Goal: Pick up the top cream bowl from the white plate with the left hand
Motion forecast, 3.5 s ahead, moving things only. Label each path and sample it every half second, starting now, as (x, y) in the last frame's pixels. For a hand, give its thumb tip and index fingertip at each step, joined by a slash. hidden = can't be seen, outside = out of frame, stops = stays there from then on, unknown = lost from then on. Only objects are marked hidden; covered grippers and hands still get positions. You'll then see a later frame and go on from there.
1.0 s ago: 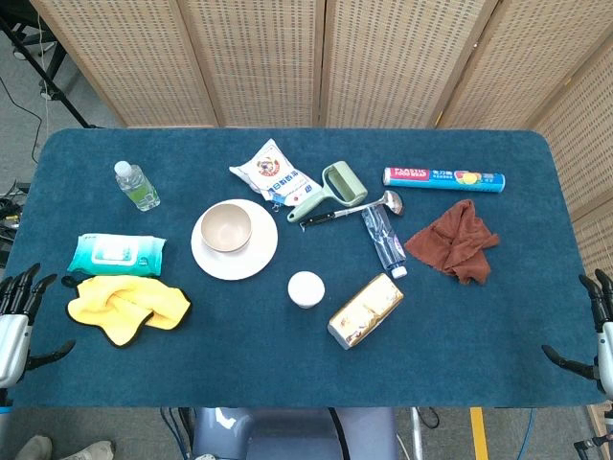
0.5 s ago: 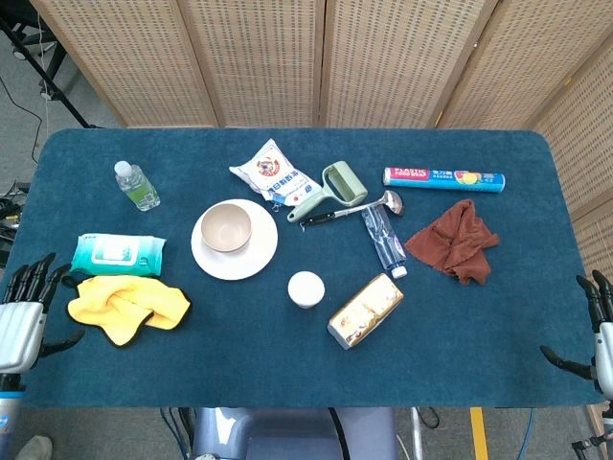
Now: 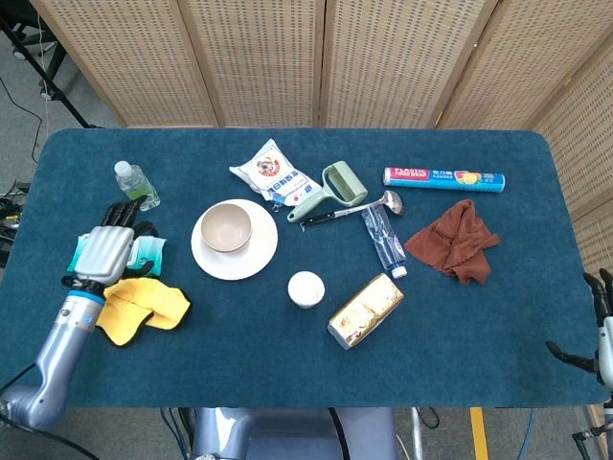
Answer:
cream bowl: (226, 227) (226, 227) (226, 227) (231, 221) (231, 219) (227, 208) (228, 266) (238, 303)
left hand: (152, 263)/(156, 231) (193, 253)/(197, 233) (208, 250)/(213, 234) (216, 244)/(219, 237) (214, 241)/(217, 235) (210, 233)/(212, 229) (203, 284)/(208, 284) (213, 317)/(218, 319)
right hand: (547, 342)/(584, 274) (551, 341)/(590, 273) (554, 340)/(594, 273) (558, 339)/(600, 271) (558, 339)/(601, 271) (555, 340)/(596, 273) (548, 342)/(587, 275) (549, 342)/(587, 274)

